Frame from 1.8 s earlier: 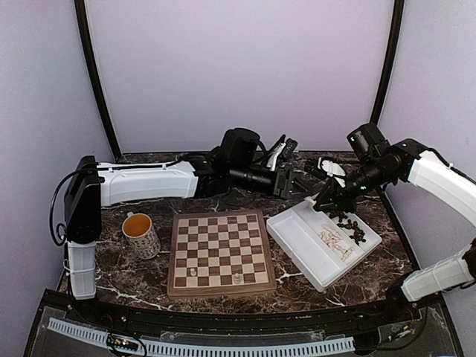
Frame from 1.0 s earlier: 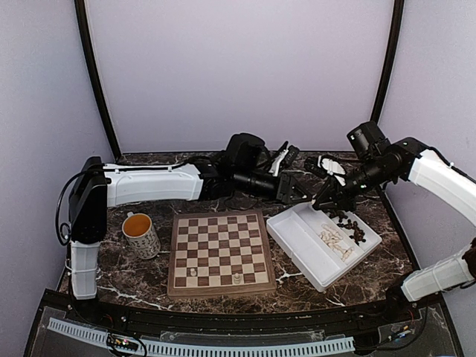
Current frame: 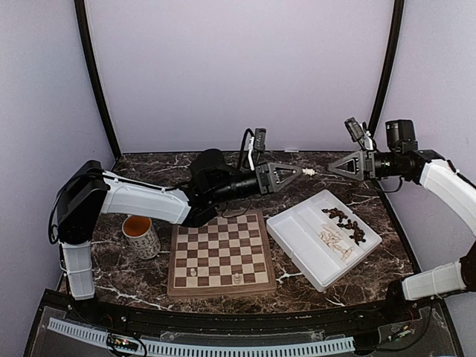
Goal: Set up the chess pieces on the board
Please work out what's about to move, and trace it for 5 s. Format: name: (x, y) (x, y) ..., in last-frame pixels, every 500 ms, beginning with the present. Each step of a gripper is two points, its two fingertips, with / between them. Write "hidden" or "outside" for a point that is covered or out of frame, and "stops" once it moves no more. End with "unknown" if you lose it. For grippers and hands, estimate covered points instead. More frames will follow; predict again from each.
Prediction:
tall white chess piece: (308, 172) (308, 169) (308, 166) (305, 160) (281, 172) (241, 210) (216, 253) (207, 274) (213, 280) (219, 282) (219, 282)
robot's left gripper: (299, 170)/(300, 170) (300, 166)/(301, 165) (301, 166)/(302, 165) (301, 166)/(304, 165) (251, 146)/(260, 146) (185, 137)/(201, 138) (154, 125)/(172, 124) stops
robot's right gripper: (329, 168)/(326, 169) (318, 169)/(314, 171) (312, 166)/(310, 168) (310, 163)/(310, 164) (301, 172)/(302, 170) (246, 207)/(247, 203) (216, 257)/(216, 252) (212, 274)/(211, 269) (211, 281)/(209, 269) (212, 265)/(211, 254) (220, 279)/(216, 263)

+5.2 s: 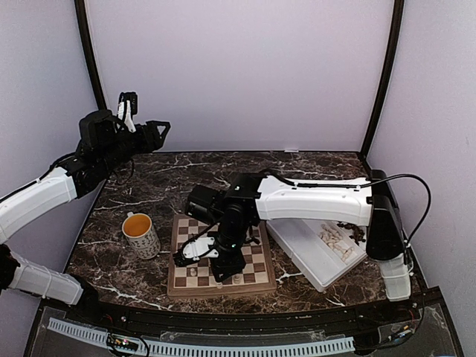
small white chess piece: (332, 242) (332, 242) (332, 242) (332, 242) (332, 242) (332, 242) (332, 242) (332, 242) (332, 242) (330, 237) (328, 224)
robot's left gripper: (152, 128)/(168, 125) (152, 128)/(169, 125) (154, 130)/(170, 127) (155, 130)/(170, 127) (155, 131)/(171, 127) (158, 133)/(173, 129) (174, 140)/(185, 139) (209, 151)/(219, 154) (212, 158)/(221, 161) (226, 164)/(235, 167) (251, 173)/(260, 177)
robot's right gripper: (219, 281)/(215, 267) (220, 282)/(218, 273) (220, 281)/(219, 276) (224, 277)/(223, 273) (227, 276)/(226, 271) (227, 275)/(225, 261) (291, 212)/(294, 204) (331, 232)/(333, 227) (332, 241)/(334, 235) (331, 245)/(332, 240) (334, 230)/(335, 226)

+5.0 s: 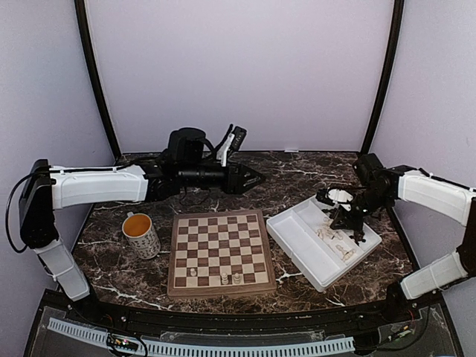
small white chess piece: (328, 222) (311, 196) (306, 199) (303, 201) (285, 207) (240, 223) (197, 241) (176, 279) (178, 281) stops
robot's left gripper: (256, 175)/(265, 179) (291, 193)/(300, 195) (300, 193)/(306, 194) (301, 194)/(304, 194) (285, 194)/(288, 195) (254, 190)/(256, 191) (191, 233)/(194, 235) (174, 272)/(177, 274) (176, 274)/(179, 276) (179, 275)/(182, 277) (176, 273)/(184, 278)
robot's right gripper: (332, 227)/(333, 223) (313, 204)/(314, 200) (306, 206)/(307, 202) (306, 206)/(307, 202) (297, 207)/(297, 203) (305, 220)/(305, 216) (306, 224)/(307, 220) stops

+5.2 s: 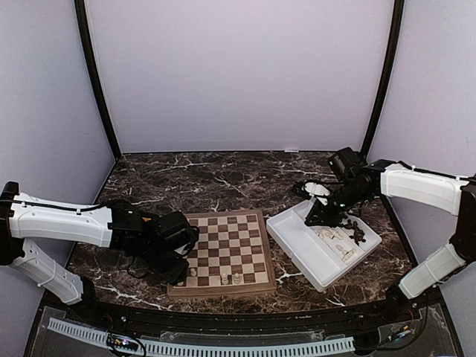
white chess pawn: hidden hidden hidden (292, 155) (297, 143) (300, 144) (300, 144) (298, 144) (280, 146) (207, 173) (154, 227)
robot's left gripper: (175, 272)/(185, 278) (210, 217)/(224, 220) (249, 205)/(258, 208) (271, 165)/(282, 172) (278, 146)/(292, 155) (290, 142)/(303, 151) (293, 143)/(303, 149) (296, 145)/(300, 148) (280, 147)/(283, 149) (213, 181)/(215, 181) (181, 250)/(183, 251)
robot's right gripper: (307, 223)/(308, 220) (298, 223)/(298, 218) (282, 167)/(283, 163) (290, 149)/(290, 151) (296, 136)/(295, 138) (298, 135)/(296, 138) (298, 136)/(296, 139) (298, 136)/(296, 138) (310, 136)/(307, 142) (317, 190)/(321, 185) (317, 195)/(321, 189)

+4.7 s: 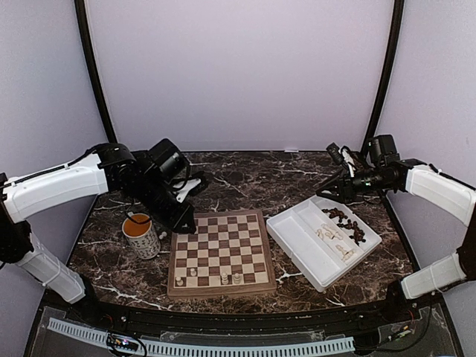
white chess pawn: (163, 235) (145, 219) (153, 201) (168, 213) hidden hidden (138, 212) hidden (152, 201) (153, 201) (146, 204)
patterned mug with orange interior: (141, 236) (141, 236) (141, 236) (141, 236) (141, 236) (141, 236) (141, 236) (129, 243) (123, 246) stops
robot's left gripper: (192, 230)/(194, 231) (183, 232)/(185, 233) (128, 191)/(135, 190) (126, 208)/(135, 206) (146, 180)/(154, 178) (143, 198)/(154, 197) (171, 198)/(177, 198) (155, 232)/(160, 233) (136, 206)/(147, 205) (151, 195)/(161, 193) (152, 199)/(161, 198)
robot's right gripper: (317, 193)/(321, 187) (318, 196)/(321, 190) (318, 197)/(321, 190) (317, 205)/(321, 199) (318, 207)/(322, 200) (318, 210)/(321, 204) (318, 211)/(321, 204) (316, 213)/(319, 206) (315, 215)/(318, 208) stops

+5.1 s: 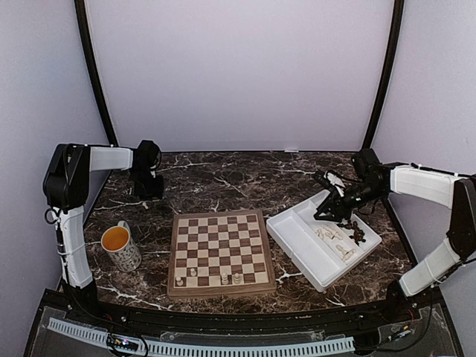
white chess pawn: (145, 205) (138, 214) (138, 222) (144, 228) (145, 231) (145, 234) (145, 235) hidden hidden hidden hidden
robot's left gripper: (152, 199)/(161, 198) (141, 200)/(152, 198) (131, 209)/(140, 210) (138, 219)/(146, 220) (144, 230)/(150, 231) (141, 231)/(150, 232) (144, 234)/(147, 234) (164, 206)/(167, 206) (204, 213)/(207, 215) (216, 223)/(218, 224) (217, 225)/(220, 227)
robot's right gripper: (315, 217)/(318, 211) (315, 219)/(318, 212) (315, 222)/(317, 215) (314, 224)/(316, 217) (312, 226)/(314, 220) stops

